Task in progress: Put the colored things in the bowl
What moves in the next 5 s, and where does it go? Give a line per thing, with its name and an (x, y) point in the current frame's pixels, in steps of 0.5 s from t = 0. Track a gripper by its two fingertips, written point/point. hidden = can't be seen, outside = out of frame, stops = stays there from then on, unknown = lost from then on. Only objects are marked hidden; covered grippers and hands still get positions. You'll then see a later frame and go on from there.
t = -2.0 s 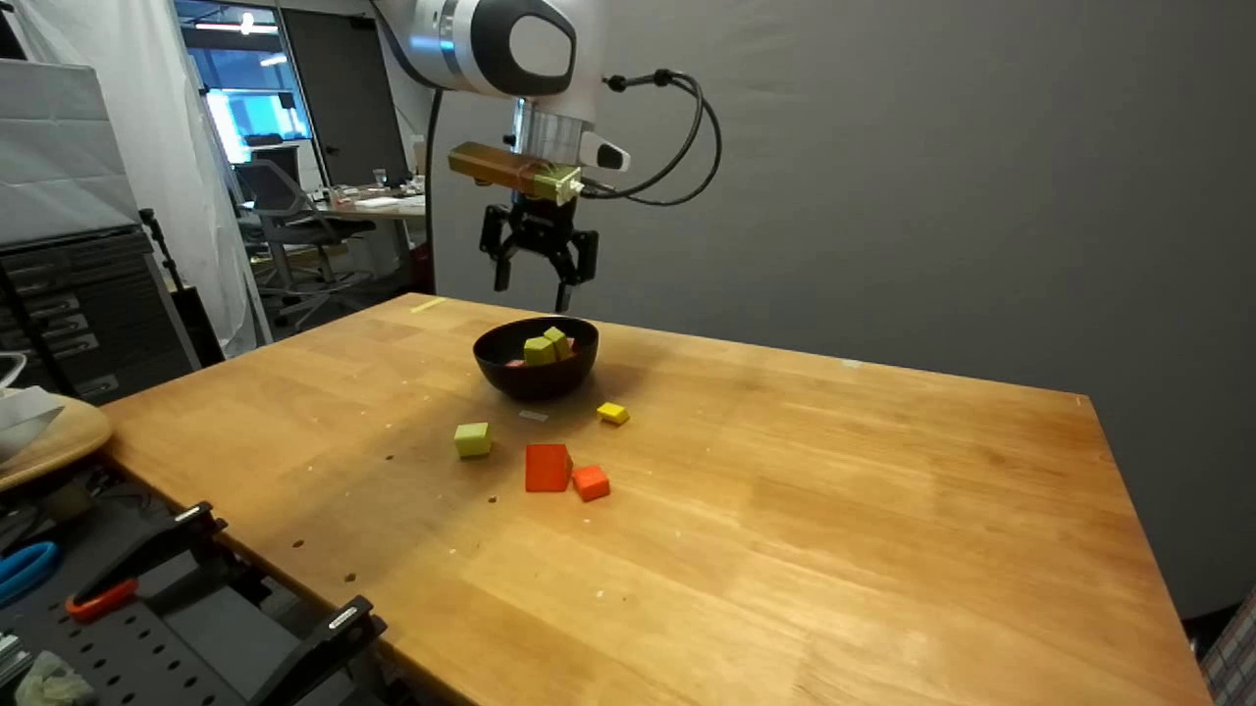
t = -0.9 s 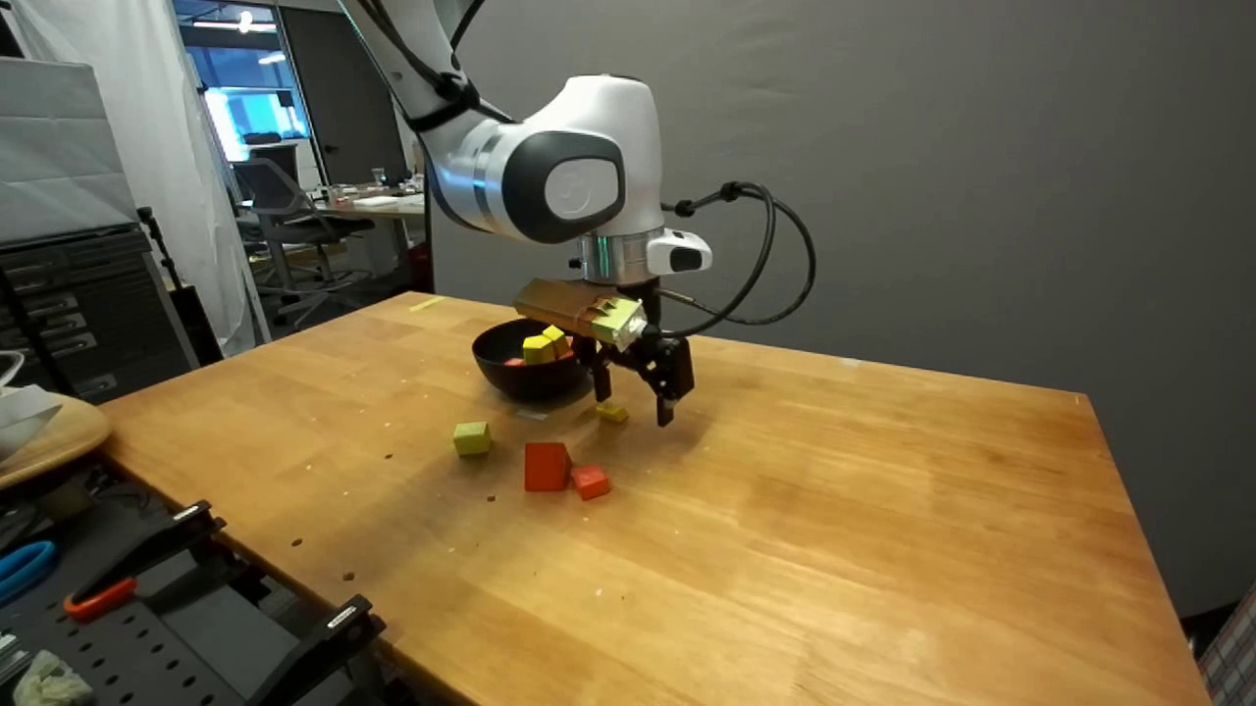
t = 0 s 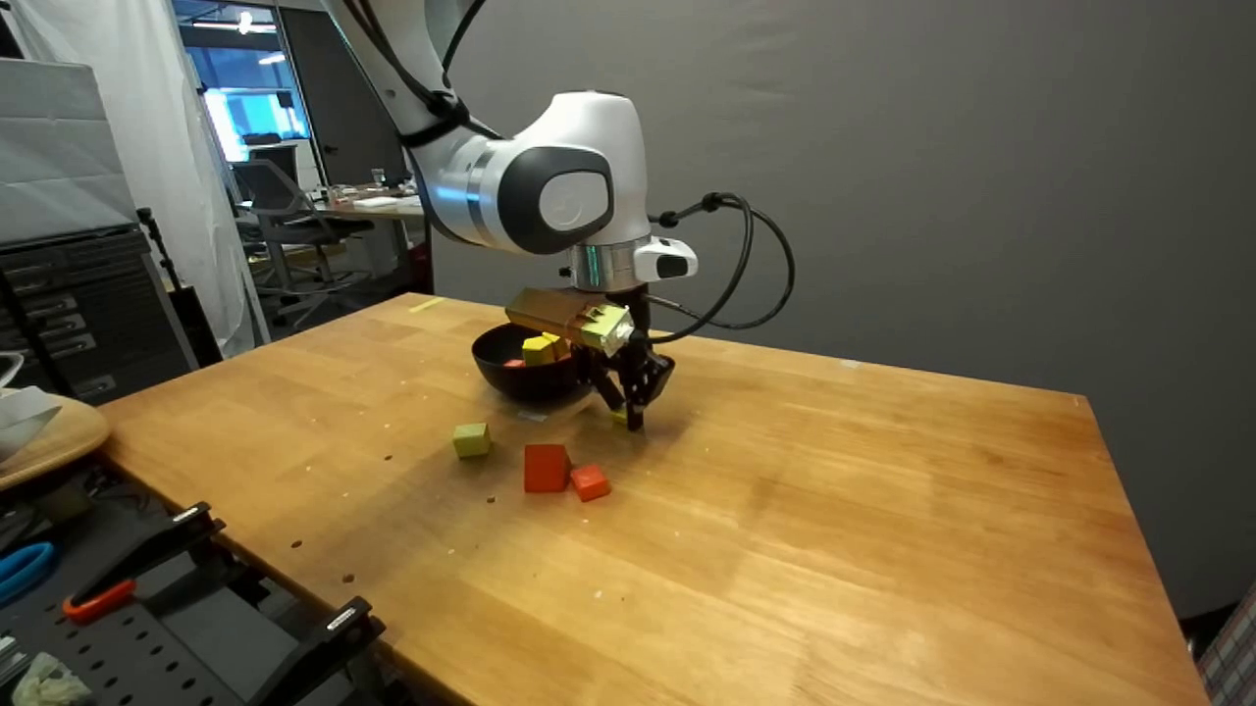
small yellow block: (620, 414) (615, 409) (614, 408) (614, 408) (608, 404) (603, 381) (582, 288) (519, 285) hidden hidden hidden
gripper: (635, 428)/(617, 422) (638, 413)/(632, 411) (665, 397)/(631, 386) (645, 393)/(601, 375) (620, 420)/(595, 409) (620, 403)/(600, 395) (594, 275)/(573, 272) (518, 273)/(497, 268) (541, 305)/(490, 287) (561, 342)/(502, 321) (530, 387)/(476, 361)

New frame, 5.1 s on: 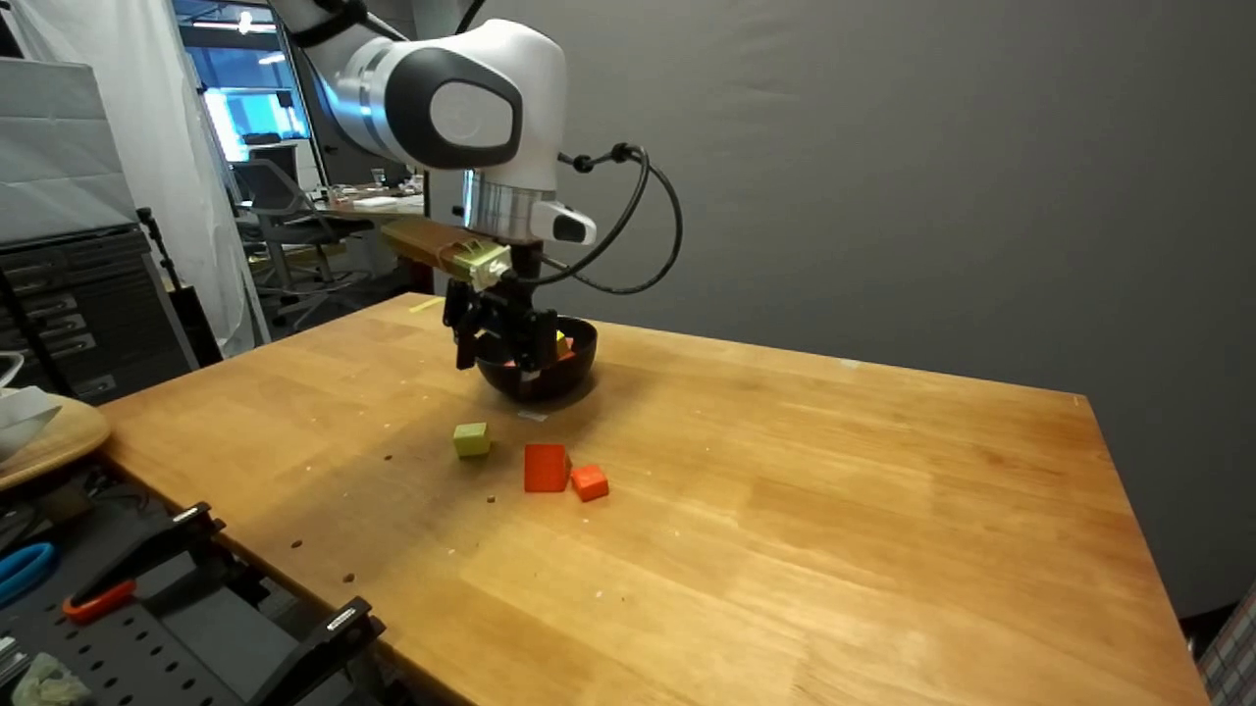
light green cube: (473, 439) (473, 439) (468, 438) (486, 405) (508, 317) (524, 273) (540, 305) (530, 325) (526, 345) (542, 364) hidden
black bowl: (536, 359) (536, 359) (536, 359) (536, 359) (549, 347) (549, 347) (549, 347) (549, 348) (554, 352) (573, 363) (579, 367)
gripper: (521, 397)/(468, 369) (478, 450)/(437, 417) (467, 459)/(437, 430) (492, 428)/(478, 417) (525, 317)/(509, 312) (538, 275)/(521, 271) (556, 315)/(538, 310) (559, 332)/(542, 325) (551, 349)/(521, 336) (588, 356)/(539, 340) (591, 331)/(543, 311)

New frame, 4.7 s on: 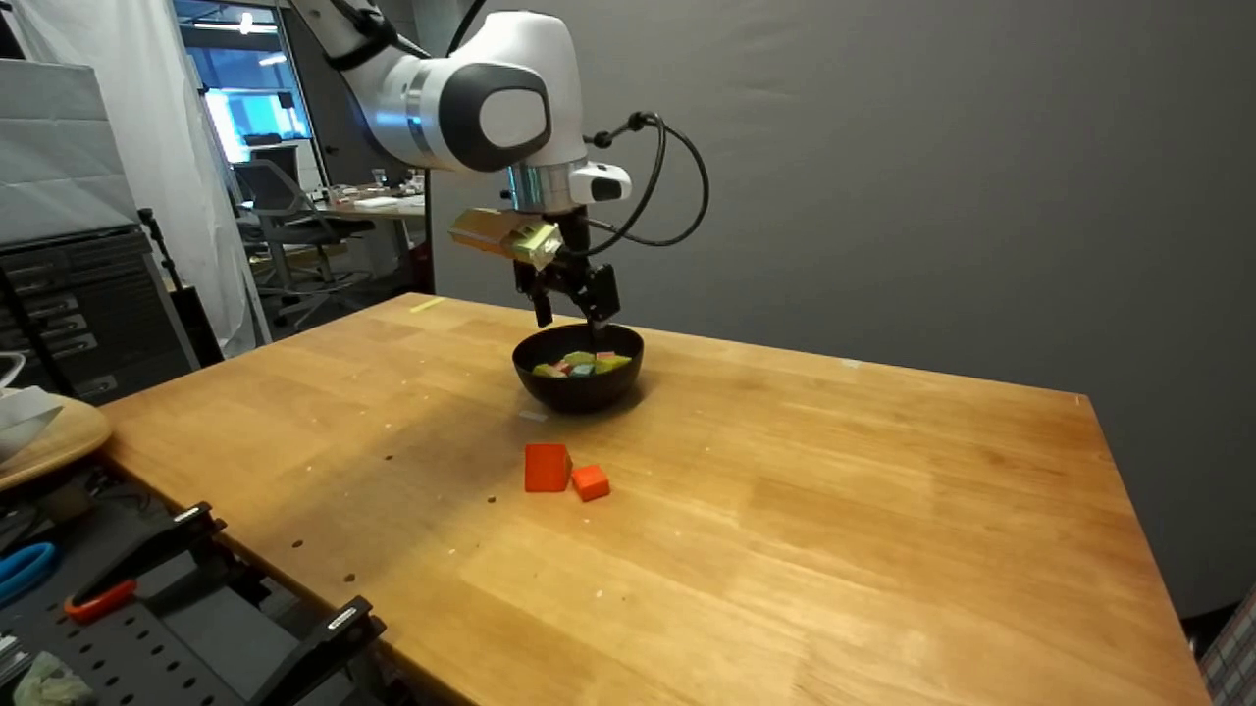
large red wedge block: (547, 467) (547, 467) (547, 467) (547, 467) (547, 467) (544, 471) (537, 479) (530, 486) stops
gripper: (595, 345)/(545, 329) (592, 355)/(546, 335) (588, 431)/(534, 415) (554, 442)/(503, 412) (585, 476)/(536, 454) (573, 469)/(555, 463) (562, 465)/(523, 455) (547, 466)/(488, 442) (558, 467)/(504, 441) (552, 478)/(502, 446) (545, 489)/(509, 465)

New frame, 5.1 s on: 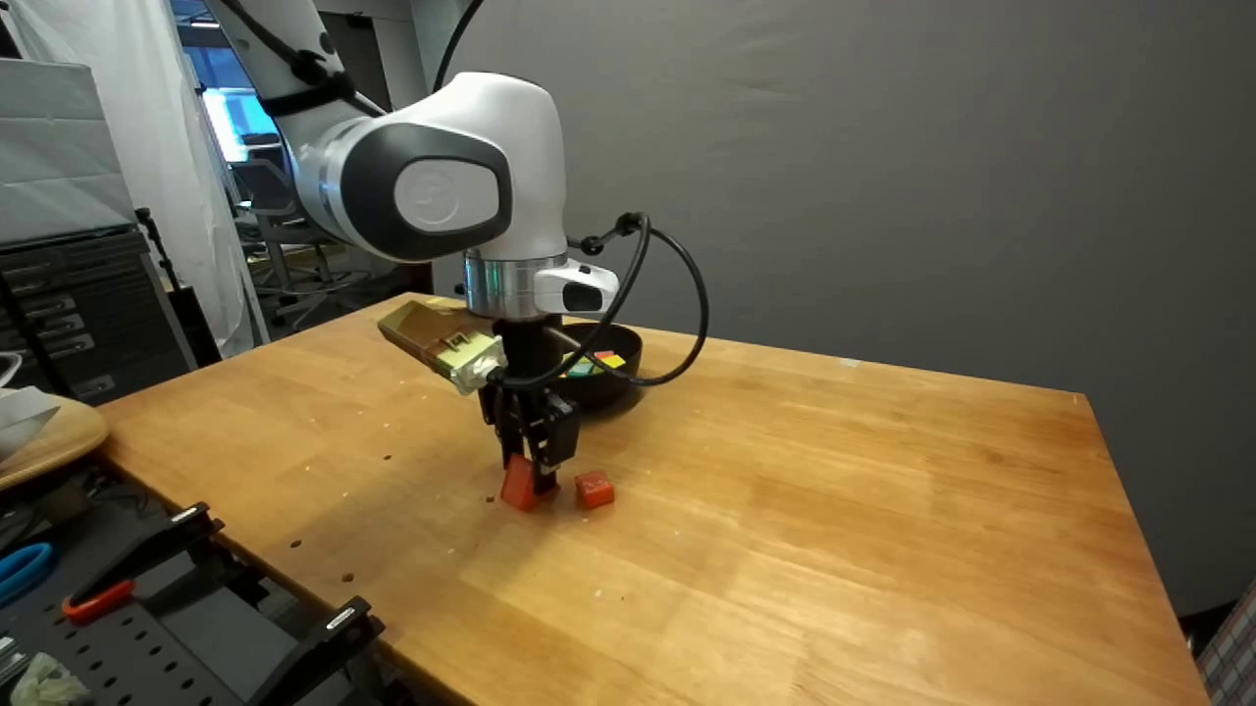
large red wedge block: (524, 482) (537, 449) (536, 324) (551, 272) (577, 296) (591, 329) (593, 345) (593, 345) hidden hidden hidden
gripper: (545, 491)/(513, 468) (565, 467)/(537, 452) (569, 308)/(539, 303) (560, 269)/(534, 263) (600, 303)/(575, 297) (613, 313)/(579, 309) (614, 318)/(564, 313) (605, 324)/(540, 321) (601, 343)/(534, 336) (584, 425)/(527, 401) (609, 459)/(572, 411)

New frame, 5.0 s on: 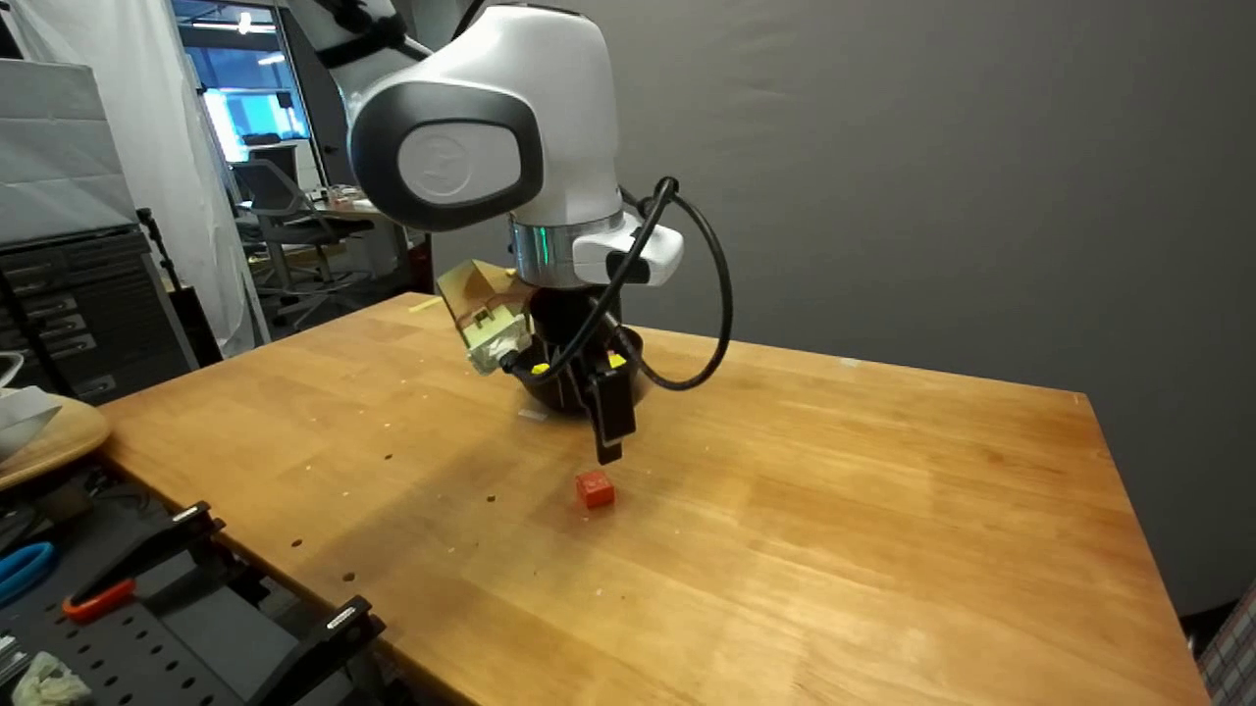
small orange-red block: (597, 490) hidden hidden (601, 474) (599, 469) (601, 470) (607, 473) (621, 433) (612, 334) (584, 319) (577, 346)
gripper: (609, 459)/(572, 411) (601, 513)/(566, 452) (594, 516)/(571, 482) (597, 483)/(594, 480) (617, 483)/(595, 466) (639, 472)/(583, 437) (637, 491)/(587, 470) (639, 462)/(611, 454) (651, 315)/(623, 315) (583, 324)/(558, 320) (608, 335)/(564, 326)

